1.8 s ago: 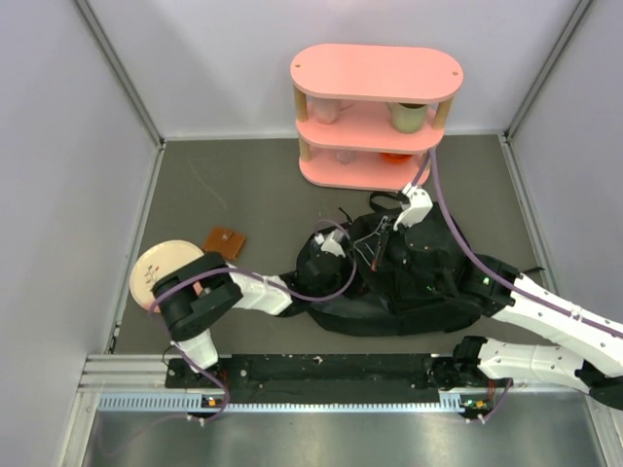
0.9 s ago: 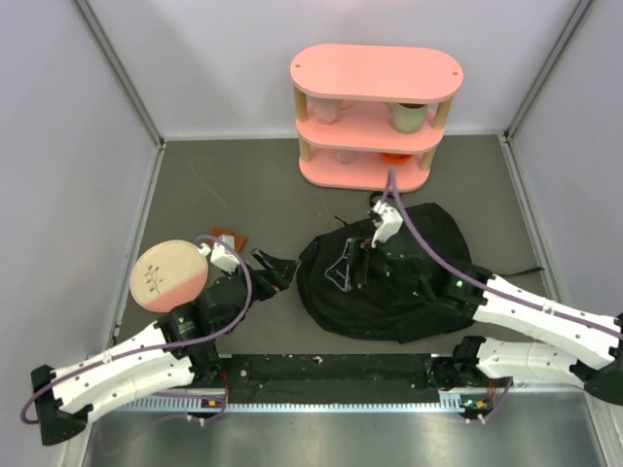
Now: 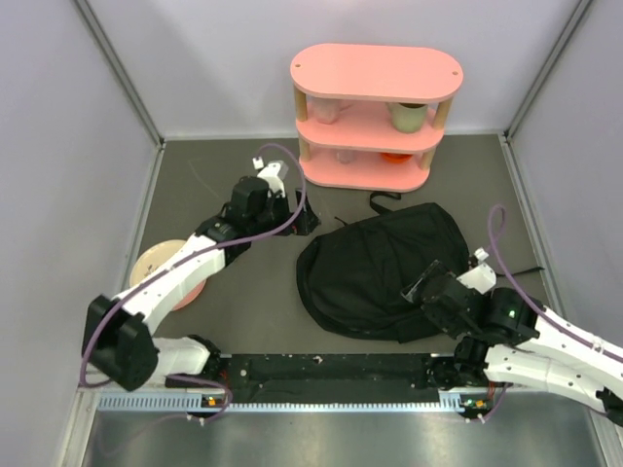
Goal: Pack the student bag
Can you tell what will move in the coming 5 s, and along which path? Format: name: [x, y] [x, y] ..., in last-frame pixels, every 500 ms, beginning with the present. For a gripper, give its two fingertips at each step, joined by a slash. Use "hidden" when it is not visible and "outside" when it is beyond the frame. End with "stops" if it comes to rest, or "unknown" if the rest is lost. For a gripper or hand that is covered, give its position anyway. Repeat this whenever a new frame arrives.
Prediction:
black backpack: [386, 273] [386, 273] [383, 272] [367, 271] [345, 270] [340, 261] [338, 261] [338, 261] [340, 263] [342, 266] [335, 264]
robot's left gripper: [291, 221]/[319, 222] [311, 245]/[333, 244] [318, 253]/[327, 252] [313, 280]/[313, 280] [304, 302]/[311, 301] [274, 281]/[303, 278] [248, 265]/[279, 260] [269, 259]/[296, 256] [286, 279]/[303, 276] [317, 310]/[336, 311] [295, 300]/[319, 300]
robot's right gripper: [404, 292]/[433, 316] [405, 302]/[427, 329] [394, 297]/[418, 317] [377, 284]/[404, 290] [352, 271]/[382, 269] [381, 261]/[413, 268] [377, 271]/[409, 282] [372, 272]/[400, 286] [365, 276]/[393, 289] [350, 251]/[381, 256] [385, 233]/[417, 242]

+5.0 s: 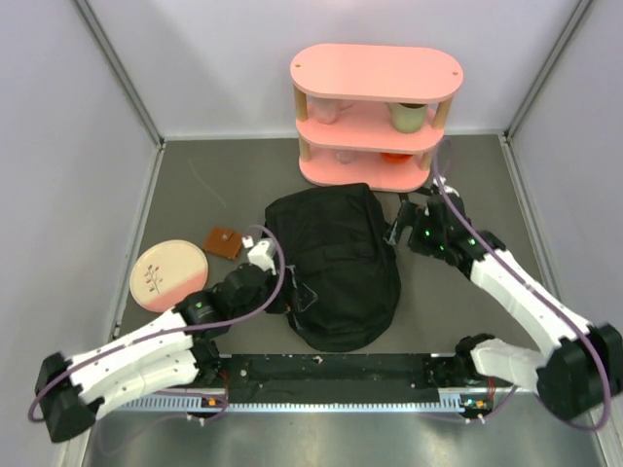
black backpack: [335, 264] [335, 264] [335, 264] [337, 257] [339, 251] [340, 247] stops
robot's left gripper: [290, 296]/[315, 296] [256, 273]/[287, 269] [280, 276]/[307, 274] [300, 290]/[319, 287] [311, 295]/[334, 293] [290, 278]/[319, 277] [307, 285]/[318, 284] [323, 288]/[325, 287] stops
robot's right gripper: [386, 236]/[417, 246] [378, 283]/[401, 298] [378, 295]/[395, 306] [378, 263]/[390, 268] [376, 219]/[404, 228] [397, 259]/[424, 273] [390, 281]/[405, 296] [386, 249]/[410, 265] [397, 267]/[415, 271] [358, 317]/[372, 316] [353, 305]/[367, 307]

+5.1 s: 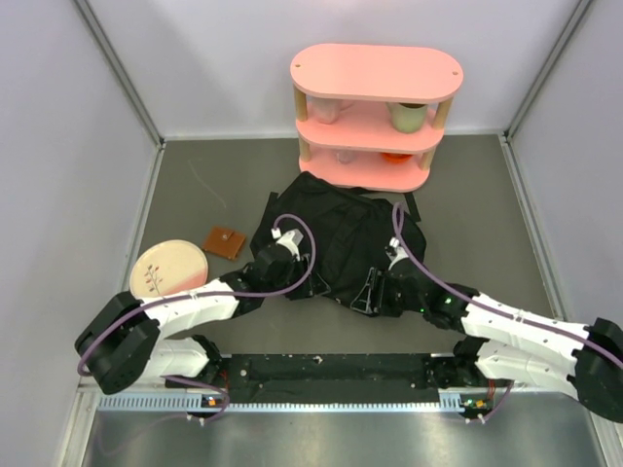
robot's right gripper: [352, 305]/[366, 307] [349, 316]/[365, 317] [348, 304]/[364, 305] [340, 304]/[353, 305] [340, 308]/[349, 308] [337, 308]/[347, 304] [333, 308]/[344, 303] [334, 309]/[337, 308] [325, 304]/[334, 303] [327, 302]/[328, 302] [346, 308]/[349, 308]

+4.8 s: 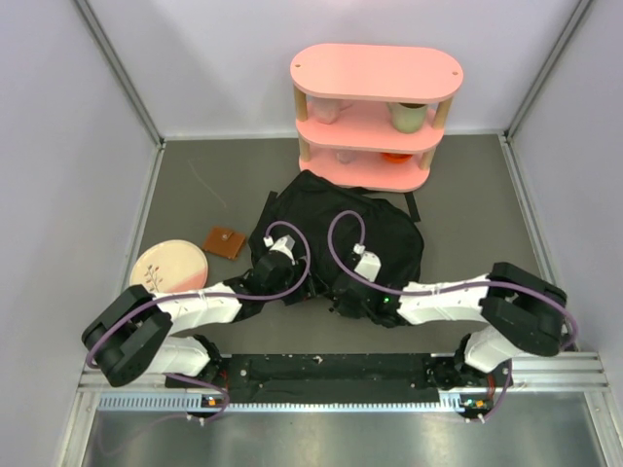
robot's left gripper: [311, 295]/[328, 289] [314, 295]/[330, 289] [315, 294]/[331, 289] [324, 289]/[327, 287] [320, 285]/[320, 285] [292, 284]/[309, 278] [295, 301]/[313, 295] [307, 298]/[324, 291] [321, 290]/[321, 290] [330, 287]/[330, 287] [307, 288]/[307, 288]
robot's right gripper: [337, 305]/[337, 305] [345, 308]/[355, 308] [338, 302]/[344, 302] [340, 300]/[340, 300] [350, 306]/[351, 306] [355, 314]/[356, 314] [347, 315]/[356, 315] [348, 311]/[350, 311] [353, 312]/[353, 312] [362, 312]/[363, 312] [344, 322]/[344, 322]

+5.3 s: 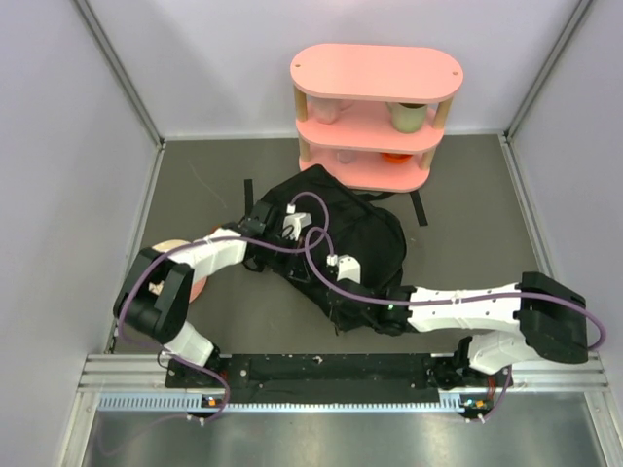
black backpack: [333, 244] [330, 245] [328, 245] [328, 245] [328, 245] [333, 247] [350, 251] [366, 253] stops
robot's left gripper: [308, 279]/[308, 279] [302, 283]/[302, 283] [287, 278]/[303, 278] [285, 295]/[301, 289] [284, 286]/[300, 279] [289, 288]/[305, 280] [315, 272]/[326, 267] [317, 261]/[330, 257] [315, 268]/[328, 264] [326, 279]/[330, 278] [327, 277]/[330, 276]
robot's right gripper: [331, 318]/[332, 318] [343, 313]/[343, 313] [349, 314]/[353, 313] [340, 321]/[350, 317] [358, 268]/[388, 268] [383, 253]/[402, 259] [402, 278]/[402, 279] [399, 286]/[421, 295] [388, 280]/[411, 284] [344, 310]/[371, 311] [321, 313]/[342, 315]

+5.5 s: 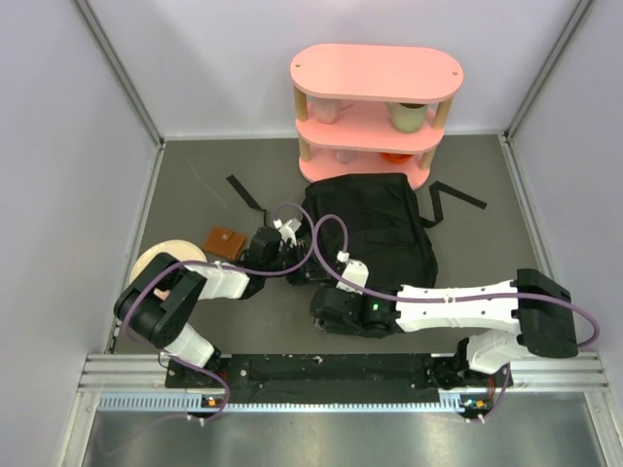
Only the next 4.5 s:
robot's left gripper: [327, 276]/[330, 275] [328, 275]/[331, 274] [330, 274]/[332, 273] [331, 273]/[332, 273] [329, 272]/[329, 272] [325, 271]/[325, 271] [322, 269]/[322, 269] [303, 266]/[313, 261] [312, 314]/[320, 311] [332, 317]/[336, 314]
robot's right gripper: [316, 321]/[333, 323] [320, 318]/[336, 321] [330, 315]/[335, 317] [335, 316]/[336, 316] [339, 320]/[340, 320] [336, 320]/[337, 320] [333, 321]/[333, 321] [340, 328]/[341, 328] stops

